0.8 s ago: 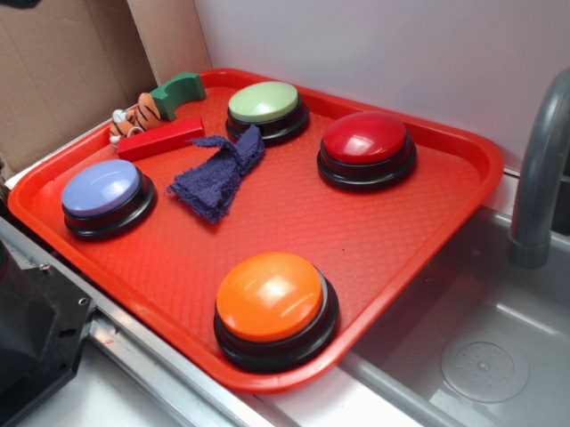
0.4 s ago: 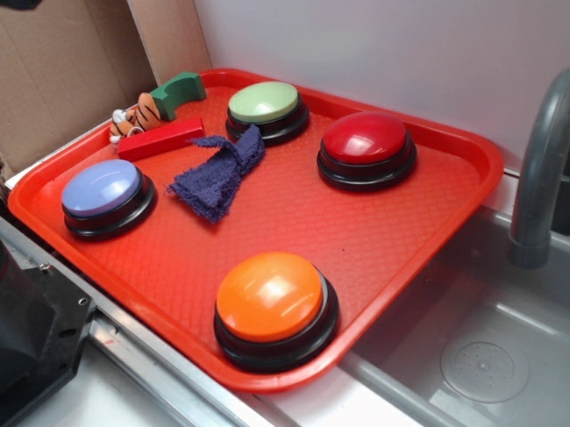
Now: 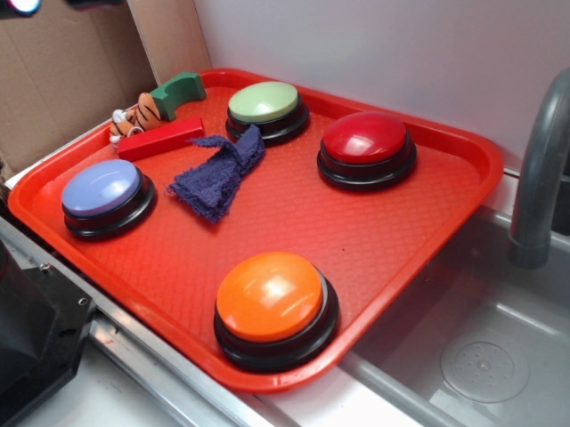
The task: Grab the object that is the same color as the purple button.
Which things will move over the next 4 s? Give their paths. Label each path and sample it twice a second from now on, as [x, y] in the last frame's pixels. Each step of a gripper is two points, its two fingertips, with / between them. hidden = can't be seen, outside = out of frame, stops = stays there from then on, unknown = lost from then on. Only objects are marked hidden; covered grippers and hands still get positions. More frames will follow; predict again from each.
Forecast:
purple cloth: [216, 173] [216, 173] [216, 173] [216, 173] [220, 175] [222, 175] [226, 170] [220, 124] [208, 58]
robot's right gripper: [35, 20]/[102, 10] [134, 78]/[207, 49] [189, 153]/[254, 127] [191, 196]/[254, 175] [197, 213]/[260, 193] [208, 212]/[253, 197] [210, 202]/[242, 192] [197, 148]/[219, 144] [174, 65]/[194, 64]

